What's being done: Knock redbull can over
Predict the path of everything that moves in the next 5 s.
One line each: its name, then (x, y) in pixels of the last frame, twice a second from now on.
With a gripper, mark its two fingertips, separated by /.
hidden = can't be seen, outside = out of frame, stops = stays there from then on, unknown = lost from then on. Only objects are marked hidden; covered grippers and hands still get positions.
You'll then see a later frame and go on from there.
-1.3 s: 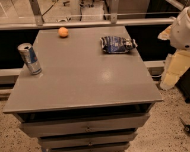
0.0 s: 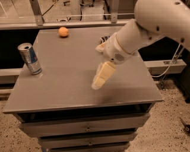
blue and silver Red Bull can: (30, 59) (30, 59) (30, 59) (29, 60) (28, 62) (43, 57) (59, 52) (76, 53) (93, 66) (104, 75) (106, 76)
robot gripper with yellow fingers: (95, 88)/(96, 49) (68, 86)/(73, 49) (47, 82)/(54, 49) (31, 75)/(40, 49) (20, 64)/(27, 53) (36, 60)/(41, 48) (53, 57)/(54, 43) (73, 60)/(70, 46) (91, 73)/(85, 61) (103, 84)/(95, 73) (111, 90)/(95, 71)

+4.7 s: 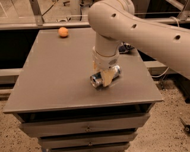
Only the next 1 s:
robot gripper with yellow fingers: (105, 86)/(97, 74) (114, 90)/(95, 67) (122, 89)/(95, 57)

